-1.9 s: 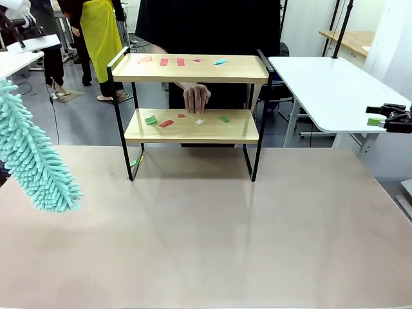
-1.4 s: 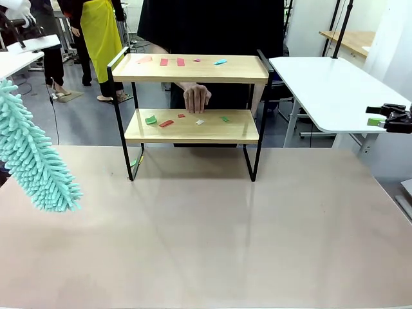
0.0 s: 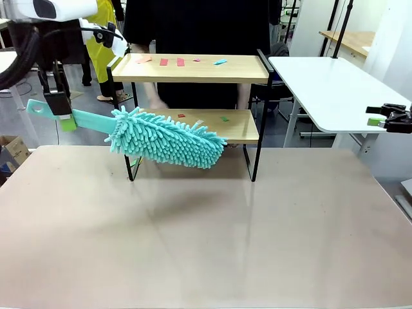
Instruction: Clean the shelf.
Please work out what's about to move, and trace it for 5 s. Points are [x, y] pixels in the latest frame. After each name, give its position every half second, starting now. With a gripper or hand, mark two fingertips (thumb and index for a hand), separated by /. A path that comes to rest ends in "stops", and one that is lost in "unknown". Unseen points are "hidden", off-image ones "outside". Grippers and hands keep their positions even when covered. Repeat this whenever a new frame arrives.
teal microfiber duster: [143, 134] [169, 126] [194, 118] [208, 114] [220, 112] [227, 113] [231, 116] [235, 120] [221, 122] [172, 123] [130, 117]
green paper scrap: hidden hidden hidden hidden [151, 120] [151, 120] [151, 120] [151, 120] [151, 120] hidden [136, 171]
red paper strip: hidden hidden hidden hidden [166, 123] [166, 123] [166, 123] [166, 123] [166, 123] hidden [164, 158]
small red paper scrap: [181, 116] hidden hidden hidden [181, 116] [181, 116] [181, 116] [181, 116] [181, 116] hidden [127, 159]
white paper scrap: [200, 122] hidden hidden hidden [200, 122] [200, 122] [200, 122] [200, 122] hidden hidden [90, 180]
small green paper scrap: [225, 119] hidden hidden hidden hidden hidden hidden hidden hidden hidden [122, 166]
robot's left gripper: [71, 129]/[71, 125] [101, 136]/[100, 133] [154, 132]/[151, 130] [184, 134]/[180, 134] [210, 126]/[206, 127] [227, 133]/[222, 134] [239, 149]/[234, 149] [239, 150]/[234, 150] [221, 155]/[216, 155] [167, 157]/[162, 157] [109, 149]/[103, 148]

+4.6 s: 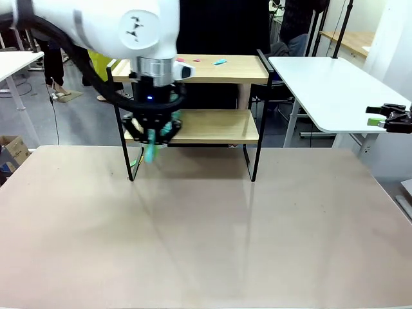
teal microfiber duster: [161, 124] [122, 116] [134, 113] [146, 109] [164, 111] [135, 135] [68, 148] [27, 173] [23, 175] stops
robot's left gripper: [152, 157]/[146, 156] [109, 147]/[103, 146] [114, 148]/[108, 147] [128, 131]/[123, 130] [116, 139]/[113, 137] [61, 145]/[62, 143] outside outside stops

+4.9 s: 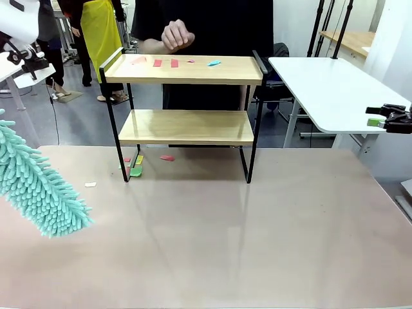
teal microfiber duster: [23, 175] [23, 175] [23, 175] [38, 161] [110, 91] [175, 18] [200, 3] [223, 20] [241, 35] [247, 48] [247, 62]
hand on the left: [192, 37]/[186, 42] [196, 47]/[189, 57] [195, 47]/[189, 57] [194, 46]/[189, 57] outside outside outside outside outside outside outside
robot's left gripper: outside outside outside outside outside [98, 23]/[95, 24] [169, 20]/[163, 20] [201, 41]/[193, 42] [249, 55]/[242, 56] [271, 72]/[264, 73] [260, 89]/[254, 90]

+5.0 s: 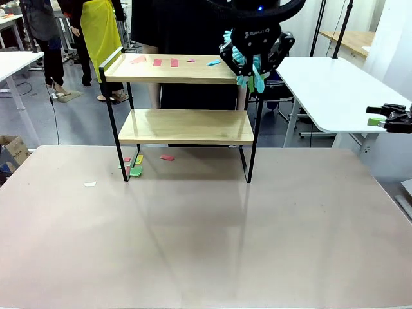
teal microfiber duster: [247, 62] [208, 59] [168, 56] [109, 46] [87, 21] [86, 21] [106, 5] [97, 51] [79, 116] [61, 180] [41, 178]
blue paper scrap: [214, 62] hidden hidden [91, 137] [73, 195] [66, 217] [66, 218] [66, 218] [66, 218] [66, 218] hidden
pink paper scrap: [157, 62] [146, 63] [136, 63] [102, 124] [93, 201] [96, 214] [96, 214] hidden hidden hidden hidden
pink paper scrap: [174, 62] hidden hidden [82, 128] [78, 190] [78, 215] [78, 216] hidden hidden hidden hidden
pale pink paper scrap: [138, 60] [133, 60] [127, 60] hidden hidden hidden hidden hidden hidden hidden hidden
robot's left gripper: [260, 89]/[254, 90] [226, 84]/[220, 85] [174, 83]/[168, 82] [103, 76]/[96, 74] [86, 37]/[78, 34] [80, 48]/[72, 45] outside outside outside/[2, 55] outside outside

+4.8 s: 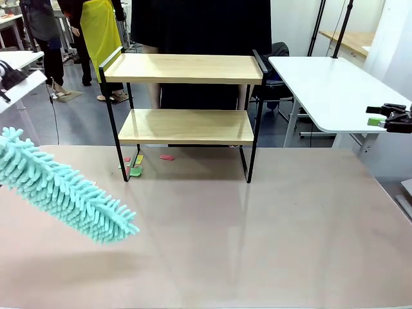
teal microfiber duster: [40, 177] [42, 178] [59, 177] [86, 175] [127, 164] [161, 155] [168, 156] stops
robot's left gripper: outside outside outside outside [29, 165]/[33, 159] [76, 163]/[78, 158] [79, 169]/[82, 164] stops
robot's right gripper: [367, 111]/[369, 121] [367, 111]/[369, 121] [367, 111]/[369, 121] [368, 89]/[372, 99] [338, 74]/[347, 82] [316, 99]/[330, 111] [313, 102]/[328, 114] [305, 102]/[320, 118] [271, 119]/[281, 139] [243, 134]/[254, 155] [229, 152]/[241, 173]

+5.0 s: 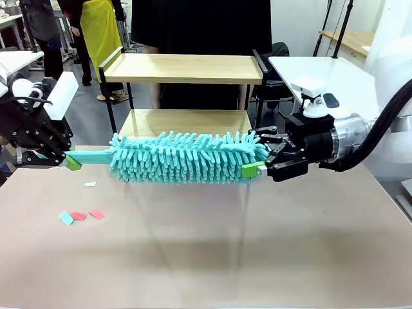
teal microfiber duster: [167, 158] [167, 158] [167, 158] [167, 157] [167, 158] [166, 162] [166, 165] [166, 164] [176, 118] [218, 22] [303, 0]
robot's left gripper: [78, 167]/[81, 162] [78, 167]/[81, 162] [78, 167]/[81, 162] [79, 168]/[81, 163] [76, 173]/[83, 158] [64, 176]/[79, 147] [11, 152]/[30, 122] outside stops
robot's right gripper: [229, 152]/[241, 173] [222, 166]/[231, 182] [220, 166]/[223, 171] [221, 162]/[224, 166] [222, 162]/[224, 166] [222, 163]/[224, 167] [222, 164]/[224, 167] [222, 164]/[224, 167] [226, 140]/[228, 143] [274, 21]/[273, 22] outside

